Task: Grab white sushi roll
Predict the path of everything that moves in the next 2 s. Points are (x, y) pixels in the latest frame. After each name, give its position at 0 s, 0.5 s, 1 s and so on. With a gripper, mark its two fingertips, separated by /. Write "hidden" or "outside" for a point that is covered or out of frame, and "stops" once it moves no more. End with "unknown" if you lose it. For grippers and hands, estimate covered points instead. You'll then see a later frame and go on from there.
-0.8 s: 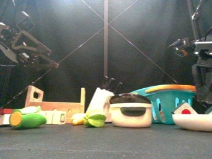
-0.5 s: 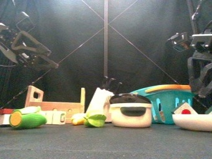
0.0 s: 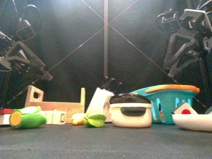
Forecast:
left gripper: (45, 66)/(52, 79) (45, 85)/(53, 92) (46, 104)/(55, 106) (46, 117)/(55, 116) (46, 122)/(55, 120)
right gripper: (165, 68)/(170, 76) (166, 76)/(171, 83) (167, 84)/(172, 90) (168, 89)/(173, 95) (169, 89)/(174, 96)

